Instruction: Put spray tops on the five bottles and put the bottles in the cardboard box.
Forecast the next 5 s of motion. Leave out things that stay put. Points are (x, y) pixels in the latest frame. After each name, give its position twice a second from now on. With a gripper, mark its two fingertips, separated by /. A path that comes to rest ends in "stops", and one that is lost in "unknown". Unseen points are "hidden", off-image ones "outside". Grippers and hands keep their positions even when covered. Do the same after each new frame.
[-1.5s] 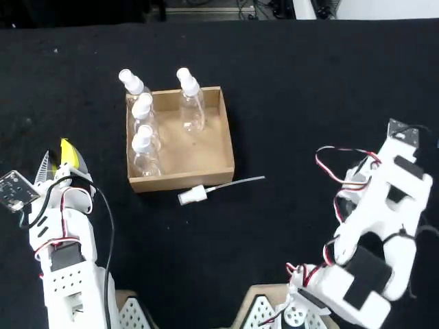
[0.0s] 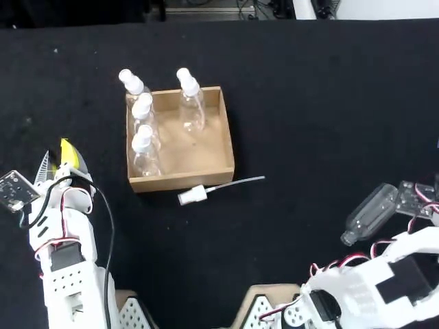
clear plastic bottle: (371, 213) (371, 213) (371, 213) (370, 214) (364, 215) (365, 210) (371, 213) (375, 215) (373, 210) (379, 193) (384, 204)
left gripper: (49, 150)/(63, 139) (49, 150)/(63, 139) (49, 150)/(63, 139) (49, 150)/(63, 139) (49, 150)/(63, 139) (49, 150)/(63, 139) (49, 150)/(63, 139) (49, 150)/(63, 139) (50, 152)/(65, 142) (51, 154)/(68, 146) (53, 125)/(75, 120)
right gripper: (390, 204)/(409, 227) (383, 202)/(401, 224) (375, 201)/(393, 221) (369, 201)/(383, 221) (363, 206)/(374, 223) (357, 220)/(380, 204) (360, 218)/(385, 208) (361, 217)/(388, 210) (359, 212)/(386, 204) (363, 190)/(393, 186) (366, 194)/(399, 192)

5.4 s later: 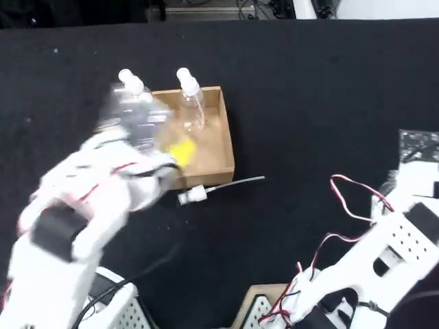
clear plastic bottle: (394, 221) (419, 229) (420, 232) (421, 235) stops
white spray top with tube: (211, 189) (211, 189) (211, 189) (211, 189) (212, 190) (219, 201) (221, 204) (218, 199) hidden hidden hidden
left gripper: (168, 133)/(192, 141) (204, 193)/(226, 213) (199, 191)/(218, 214) (194, 189)/(211, 214) (192, 188)/(209, 215) (199, 204)/(214, 231) (203, 200)/(218, 224) (206, 203)/(217, 222) (203, 213)/(214, 229) (199, 222)/(209, 238) (194, 231)/(205, 247)
right gripper: (377, 205)/(410, 207) (405, 215)/(436, 221) (407, 220)/(436, 228) (408, 224)/(436, 234) stops

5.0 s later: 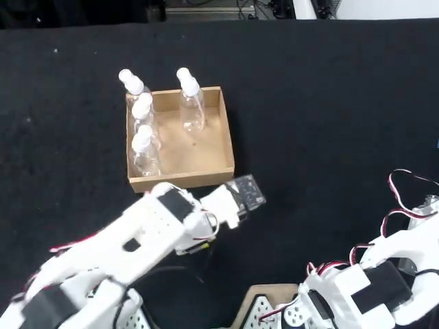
clear plastic bottle: (418, 236) (388, 200) (358, 164) (261, 171) (260, 180) stops
white spray top with tube: hidden hidden hidden hidden hidden (54, 212) (35, 207) (33, 206) (33, 206) (34, 205) (33, 215)
left gripper: (194, 231)/(205, 247) (107, 183)/(119, 191) (19, 134)/(33, 135) (30, 194)/(43, 193) (49, 217)/(63, 216) (48, 227)/(64, 226) (25, 220)/(41, 221) (10, 212)/(25, 214) (23, 224)/(40, 227) (10, 217)/(23, 228) (13, 215)/(28, 218)
right gripper: (406, 226)/(434, 237) (375, 187)/(407, 198) (344, 147)/(379, 158) (244, 163)/(278, 162) (242, 173)/(276, 172) stops

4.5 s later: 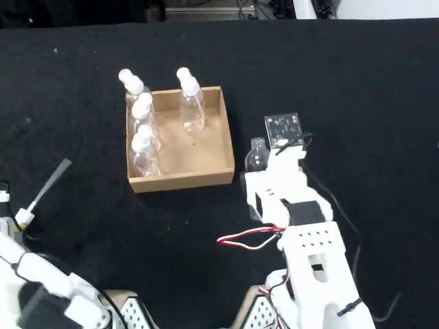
white spray top with tube: (34, 205) (33, 215) (32, 226) (32, 232) hidden (27, 236) hidden hidden hidden (71, 231) (69, 230)
left gripper: (10, 217)/(23, 228) (13, 215)/(28, 218) (15, 213)/(33, 209) (18, 213)/(37, 203) (20, 215)/(42, 204) (20, 215)/(44, 204) (16, 211)/(34, 204) (16, 208)/(32, 204) (38, 204)/(55, 200) (63, 203)/(81, 197) (69, 206)/(89, 201)

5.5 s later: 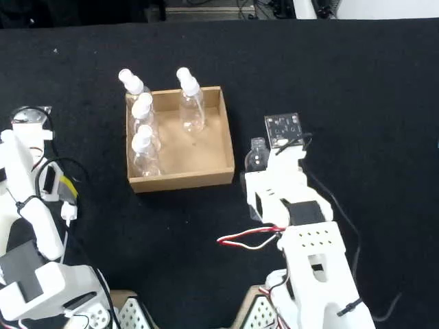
white spray top with tube: (67, 230) (67, 230) hidden hidden hidden hidden hidden hidden hidden (32, 237) hidden
left gripper: (58, 203)/(78, 198) (65, 217)/(89, 215) (56, 216)/(78, 214) (46, 215)/(67, 212) (37, 213)/(56, 210) (16, 228)/(35, 227) (18, 230)/(38, 228) (14, 224)/(32, 221) (20, 220)/(38, 217) (27, 221)/(47, 217) (25, 216)/(43, 213)

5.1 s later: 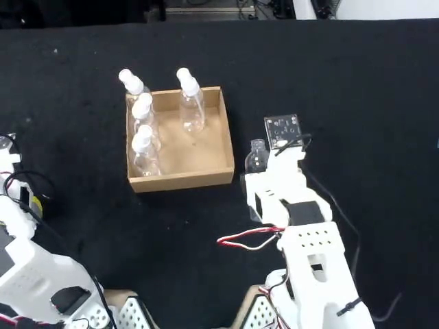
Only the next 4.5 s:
clear plastic bottle: (260, 180) (268, 166) (273, 154) (271, 155) (269, 155) (269, 156) (269, 156) (269, 156) (269, 156) (329, 158)
white spray top with tube: hidden hidden hidden hidden (256, 45) (279, 57) (277, 71) (275, 100) (272, 126) (338, 129)
left gripper: (25, 215)/(42, 212) outside outside outside (252, 12)/(281, 19) (281, 21)/(309, 32) (278, 37)/(305, 49) (270, 68)/(296, 81) (230, 74)/(270, 91) (55, 94)/(91, 84)
right gripper: (242, 175)/(276, 173) (248, 159)/(286, 156) (253, 146)/(294, 142) (251, 146)/(292, 142) (249, 147)/(290, 142) (248, 147)/(289, 143) (248, 147)/(289, 143) (248, 147)/(289, 143) (248, 147)/(289, 143) (309, 145)/(353, 150)

